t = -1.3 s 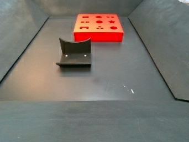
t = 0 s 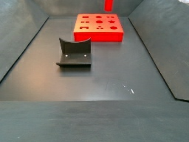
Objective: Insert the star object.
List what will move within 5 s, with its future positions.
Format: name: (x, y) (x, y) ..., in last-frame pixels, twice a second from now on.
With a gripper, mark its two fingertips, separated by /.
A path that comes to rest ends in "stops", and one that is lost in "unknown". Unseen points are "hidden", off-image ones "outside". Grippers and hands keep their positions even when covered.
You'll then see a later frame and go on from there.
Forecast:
red star peg: (109, 1) (111, 3) (112, 6) (112, 10) (113, 11) stops
robot gripper: outside (112, 1)/(117, 0) (111, 4)/(117, 3) (111, 8)/(117, 7) (111, 9)/(118, 8) (111, 9)/(118, 9) (110, 10)/(117, 9) stops

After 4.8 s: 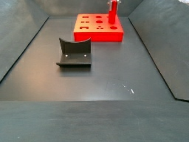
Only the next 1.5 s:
red star peg: (113, 12) (113, 13) (111, 16) (110, 18)
robot gripper: (110, 11)/(117, 10) (110, 12)/(117, 12) (108, 15)/(115, 15) (107, 18)/(113, 18)

